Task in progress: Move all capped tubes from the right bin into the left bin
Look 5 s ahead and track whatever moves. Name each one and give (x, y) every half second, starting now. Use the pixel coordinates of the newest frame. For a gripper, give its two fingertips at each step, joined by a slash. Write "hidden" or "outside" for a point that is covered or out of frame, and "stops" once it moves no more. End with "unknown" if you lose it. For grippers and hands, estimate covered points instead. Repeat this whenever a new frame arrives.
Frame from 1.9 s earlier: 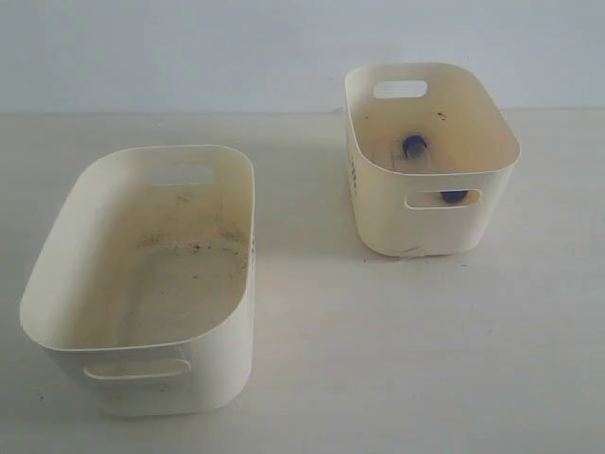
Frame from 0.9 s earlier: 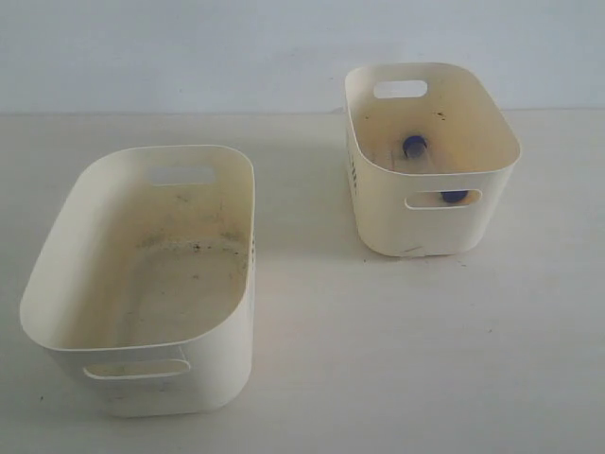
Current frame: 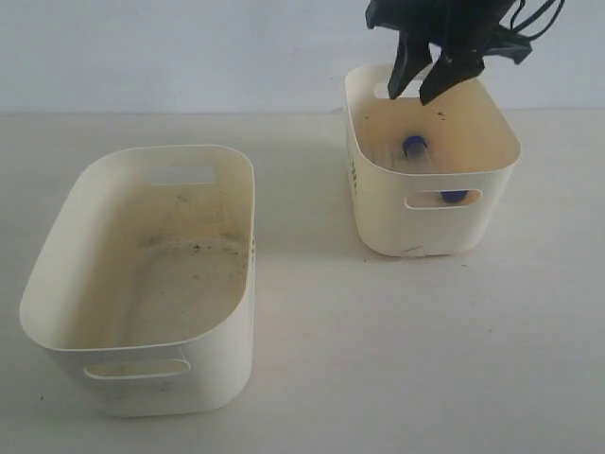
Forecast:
orange-capped clear tube: (399, 170) (399, 170) (399, 170) (399, 170) (399, 170) (400, 170) (402, 166) (406, 122) (377, 54) (210, 191) (193, 255)
robot's right gripper: (373, 91)/(404, 98) (361, 125)/(392, 133) (363, 133)/(392, 137) (356, 146)/(394, 152) (356, 164)/(394, 169) (354, 179)/(392, 183) (362, 187)/(387, 188) (368, 136)/(394, 137) outside (131, 222)/(176, 209) (117, 244)/(185, 220)

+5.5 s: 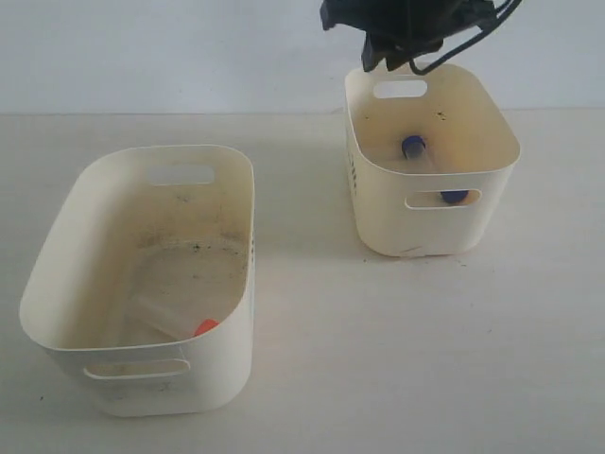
orange-capped clear tube: (175, 319) (175, 319) (177, 317) (177, 317) (177, 317) (177, 317) (177, 317) (177, 317) (177, 317) (164, 342) (156, 358)
blue-capped clear tube: (421, 163) (421, 163) (421, 163) (418, 163) (416, 164) (409, 165) (415, 141) (423, 53) (284, 132) (208, 222) (163, 275)
robot's right gripper: (347, 69)/(369, 69) (362, 128)/(379, 128) (381, 141)/(402, 141) (365, 157)/(419, 156) (363, 170)/(419, 168) (378, 183)/(403, 182) (386, 155)/(409, 153) (391, 66)/(417, 67) (252, 147)/(281, 143) (109, 225)/(180, 206) (323, 65)/(326, 65)

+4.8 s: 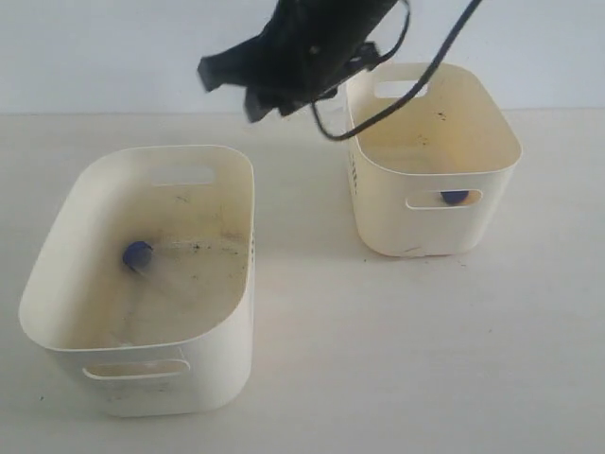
robot's right gripper: (230, 119)/(262, 114) (375, 102)/(383, 103) (385, 146)/(393, 146) (401, 152)/(409, 152) (391, 156)/(435, 150) (381, 190)/(442, 180) (388, 191)/(450, 178) (368, 190)/(429, 182) (393, 176)/(455, 159) (375, 156)/(438, 139) (364, 178)/(426, 166)

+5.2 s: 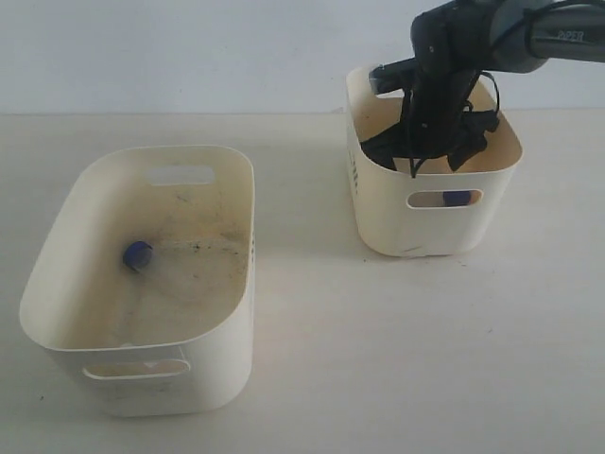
blue-capped clear tube: (438, 197) (438, 197) (438, 197) (438, 197) (437, 197) (431, 195) (426, 192) (426, 191) hidden hidden (402, 161)
robot's right gripper: (371, 188)/(432, 172) (376, 199)/(436, 181) (381, 195)/(440, 175) (378, 196)/(446, 176) (371, 203)/(440, 184) (367, 208)/(436, 192) (364, 207)/(434, 196) (364, 205)/(415, 202) (371, 202)/(403, 200) (343, 167)/(409, 176) (364, 182)/(388, 184)

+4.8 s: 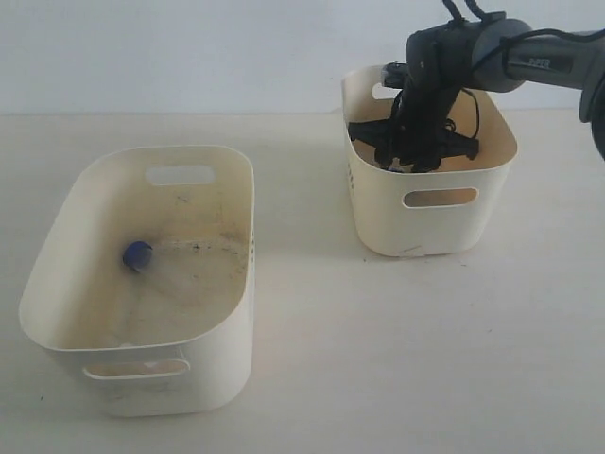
blue-capped clear tube: (163, 275) (163, 275) (163, 275) (160, 276) (150, 279) (140, 283) (133, 285) stops
blue-capped clear tube: (400, 172) (405, 145) (410, 117) (400, 112) (329, 194) (259, 277) (216, 326) stops
robot's right gripper: (362, 178)/(390, 183) (362, 179)/(385, 180) (357, 112)/(383, 113) (366, 88)/(395, 88) (190, 147)/(225, 143) (125, 210)/(196, 200) (163, 147)/(192, 141) (340, 23)/(341, 23) (391, 24)/(392, 24) (394, 27)/(394, 27) (395, 75)/(395, 75)

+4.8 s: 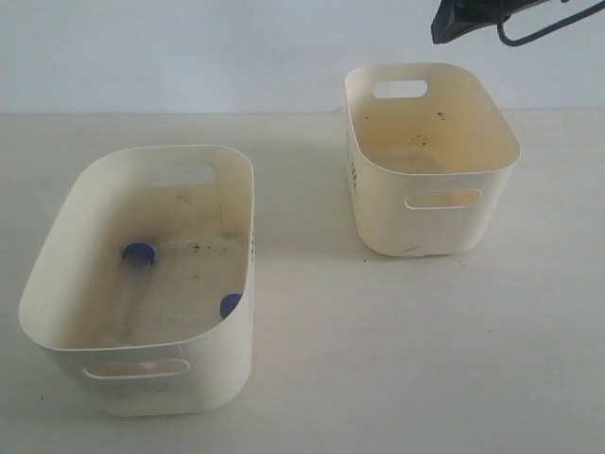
robot's right gripper: (418, 36)/(418, 36) (374, 69)/(374, 69) (358, 115)/(358, 115) (368, 143)/(368, 144) (371, 152)/(371, 152) (371, 162)/(372, 162) (347, 147)/(383, 158) (340, 148)/(388, 163) (340, 173)/(387, 187) (336, 177)/(383, 192) (361, 185)/(409, 190)

